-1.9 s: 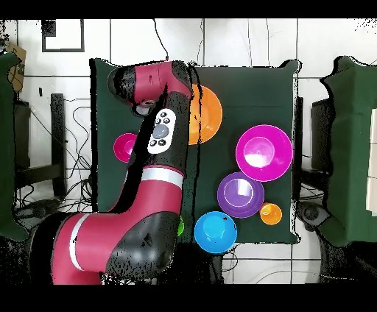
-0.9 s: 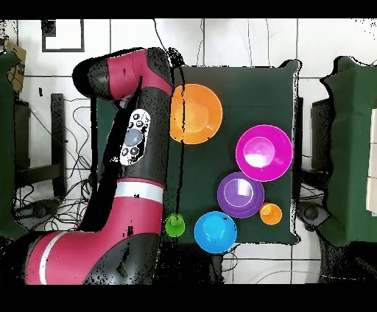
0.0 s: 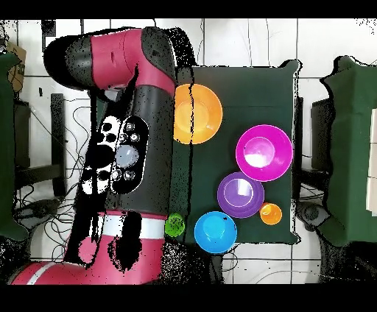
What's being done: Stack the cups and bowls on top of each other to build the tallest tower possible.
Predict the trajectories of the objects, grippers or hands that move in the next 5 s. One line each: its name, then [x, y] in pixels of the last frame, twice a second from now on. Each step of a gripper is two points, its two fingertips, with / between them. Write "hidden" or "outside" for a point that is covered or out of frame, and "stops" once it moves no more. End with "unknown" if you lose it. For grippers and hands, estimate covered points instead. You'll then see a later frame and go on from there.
gripper: [153, 83]/[166, 87] [157, 79]/[171, 84] [168, 77]/[181, 82] [174, 76]/[187, 81] [177, 73]/[190, 78] [184, 72]/[196, 77] [185, 75]/[197, 78] [184, 75]/[196, 78] [189, 75]/[201, 78] [189, 79]/[201, 82] [184, 86]/[196, 88]

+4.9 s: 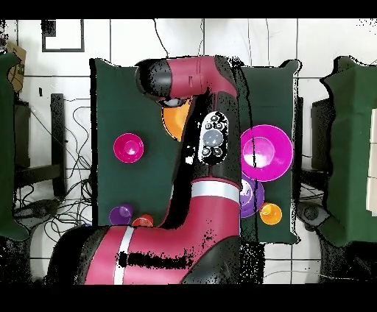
gripper: [186, 84]/[197, 87] [181, 92]/[192, 94] [179, 95]/[190, 97] [178, 98]/[189, 100] [176, 103]/[187, 104] [174, 106]/[185, 108] [171, 107]/[182, 109] [168, 107]/[179, 108] [166, 107]/[178, 108] [166, 104]/[178, 106] [167, 96]/[179, 98]

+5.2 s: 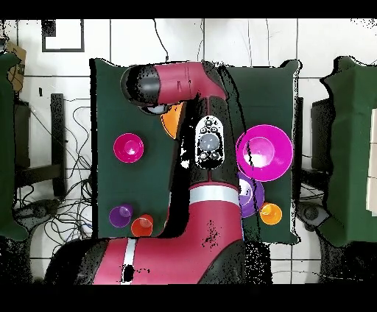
large orange bowl: [191, 112] [191, 112] [191, 112] [191, 112] [191, 112] [191, 112] [193, 112] [194, 112] [196, 113] stops
gripper: [167, 93]/[179, 95] [167, 92]/[179, 94] [164, 93]/[176, 94] [159, 94]/[171, 96] [157, 97]/[169, 98] [162, 104]/[173, 105] [165, 106]/[177, 106] [166, 106]/[177, 106] [172, 106]/[172, 106] stops

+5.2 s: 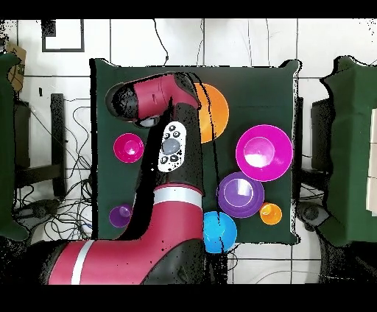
large orange bowl: [199, 113] [194, 113] [192, 113] [192, 113] [191, 114] [185, 115] [180, 116] [182, 116] [186, 116] stops
gripper: [172, 107]/[172, 107] [166, 108]/[166, 108] [165, 109]/[165, 109] [165, 111]/[165, 111] [164, 112]/[164, 112] [158, 113]/[158, 113] [153, 113]/[153, 113] [154, 112]/[154, 112] [160, 112]/[160, 112] stops

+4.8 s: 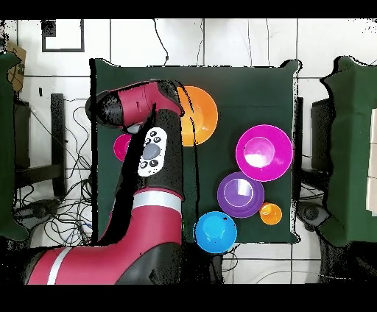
gripper: [161, 113]/[161, 113] [161, 113]/[161, 113] [160, 113]/[160, 113] [160, 113]/[160, 113] [155, 114]/[166, 114] [155, 117]/[166, 117] [149, 121]/[160, 122] [141, 115]/[153, 117] [131, 130]/[144, 132] [117, 150]/[131, 152] [119, 156]/[133, 159]

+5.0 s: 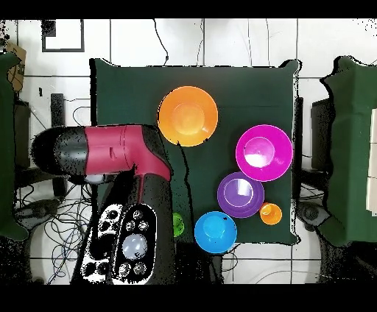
gripper: [119, 156]/[133, 159] [124, 159]/[137, 161] [129, 164]/[141, 166] [129, 169]/[142, 171] [122, 176]/[135, 179] [112, 179]/[125, 180] [115, 175]/[127, 177] [119, 177]/[131, 179] [120, 180]/[131, 181] [112, 189]/[124, 191] [107, 199]/[119, 200]

